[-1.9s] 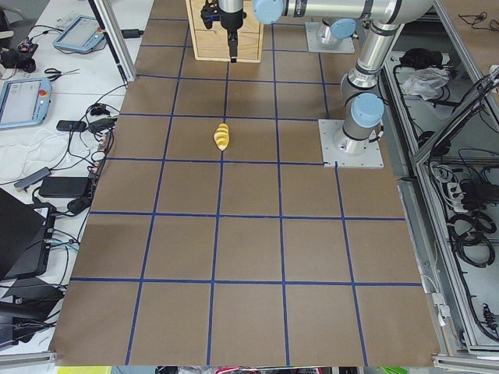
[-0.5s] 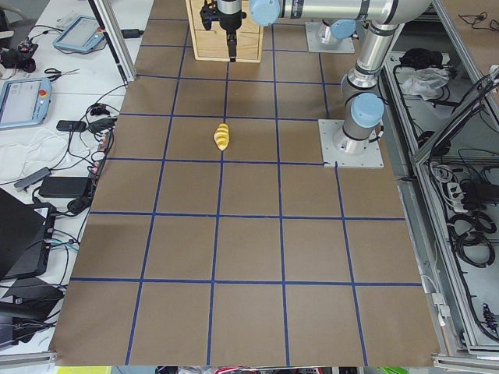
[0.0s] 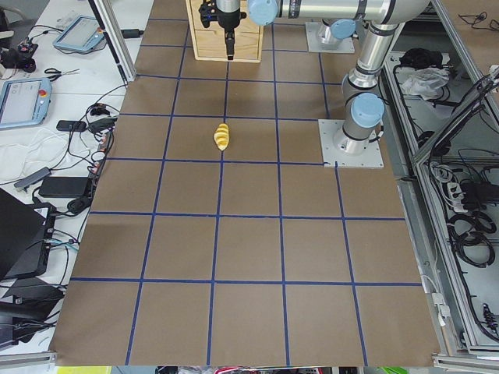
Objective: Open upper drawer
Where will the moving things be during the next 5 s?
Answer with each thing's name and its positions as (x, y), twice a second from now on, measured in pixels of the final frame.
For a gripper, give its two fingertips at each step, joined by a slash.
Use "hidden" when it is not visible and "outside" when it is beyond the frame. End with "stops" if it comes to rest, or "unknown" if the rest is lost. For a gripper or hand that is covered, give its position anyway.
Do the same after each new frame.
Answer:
black robot gripper: (231, 60)/(231, 57) (227, 55)/(227, 51) (223, 49)/(223, 46) (221, 44)/(221, 41) (224, 40)/(224, 37) (227, 36)/(227, 33) stops

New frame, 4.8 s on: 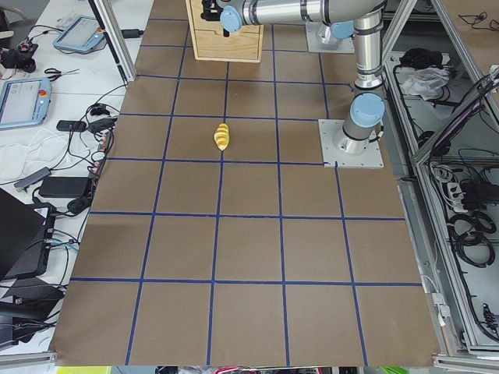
black robot gripper: (226, 37)/(226, 34) (227, 35)/(227, 32) (228, 34)/(228, 31) (228, 35)/(228, 32) (228, 37)/(228, 33) (226, 38)/(226, 35) (225, 40)/(225, 37) (224, 42)/(224, 39) (222, 44)/(222, 41) (221, 46)/(221, 43) (220, 48)/(220, 45)

